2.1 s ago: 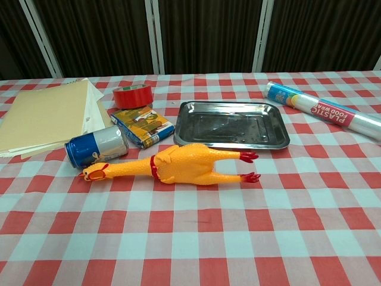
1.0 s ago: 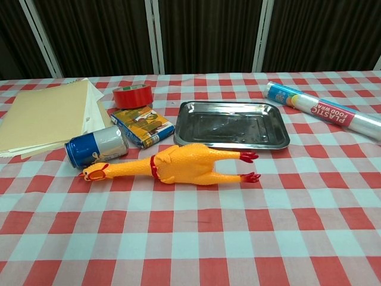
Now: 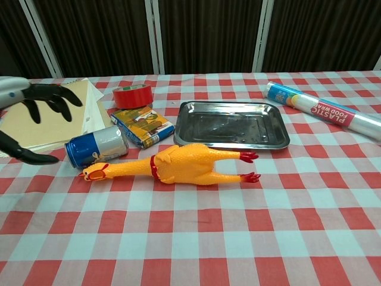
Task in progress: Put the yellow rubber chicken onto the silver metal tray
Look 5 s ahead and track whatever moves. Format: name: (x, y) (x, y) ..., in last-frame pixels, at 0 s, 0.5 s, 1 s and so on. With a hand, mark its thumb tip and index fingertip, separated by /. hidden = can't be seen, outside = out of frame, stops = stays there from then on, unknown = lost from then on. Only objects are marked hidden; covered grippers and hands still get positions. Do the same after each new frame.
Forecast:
yellow rubber chicken: (175, 166) (175, 166) (175, 166) (175, 166) (176, 164) (179, 149) (197, 103) (231, 75) (253, 84) (279, 102) (291, 108)
left robot hand: (58, 160)/(81, 105) (116, 189)/(137, 139) (134, 189)/(146, 141) (150, 188)/(157, 150) (152, 179)/(151, 155) (156, 158)/(152, 138) (166, 112)/(165, 88) (193, 80)/(197, 49) (219, 85)/(223, 56) (247, 102)/(248, 74) (259, 110)/(258, 83)
right robot hand: outside outside outside outside outside outside outside outside (355, 143)/(305, 69) (335, 132)/(292, 70) (326, 132)/(294, 78)

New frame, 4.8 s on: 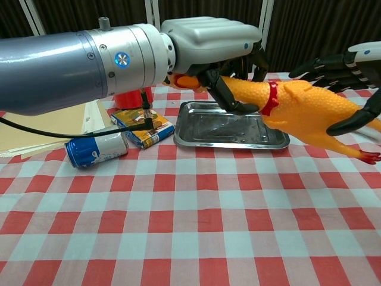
left robot hand: (258, 108)/(257, 82) (260, 113)/(259, 87) (263, 116)/(260, 89) (261, 113)/(258, 88) (259, 110)/(255, 84) (262, 109)/(257, 84) (263, 109)/(258, 84) (259, 108)/(256, 83) (262, 112)/(259, 87) stops
right robot hand: (327, 132)/(290, 75) (324, 133)/(301, 83) (320, 127)/(304, 84) (318, 125)/(305, 84) (323, 121)/(308, 82) (323, 121)/(310, 83) (325, 121)/(313, 82) (338, 136)/(311, 85) (338, 131)/(318, 85) (337, 126)/(321, 83) (339, 128)/(316, 79)

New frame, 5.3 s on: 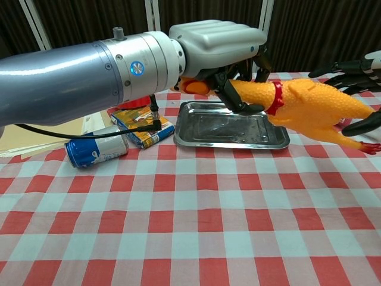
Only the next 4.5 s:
yellow rubber chicken: (296, 105) (281, 97) (230, 88) (214, 91) (230, 100) (241, 113) (239, 122) stops
left robot hand: (264, 108)/(260, 82) (251, 101)/(246, 76) (206, 95)/(199, 76) (196, 98)/(188, 82) (213, 107)/(205, 92) (228, 116)/(222, 85) (215, 103)/(209, 57) (148, 88)/(145, 40) (74, 87)/(77, 38) outside
right robot hand: (343, 132)/(309, 76) (361, 125)/(333, 66) outside outside outside outside outside outside outside outside

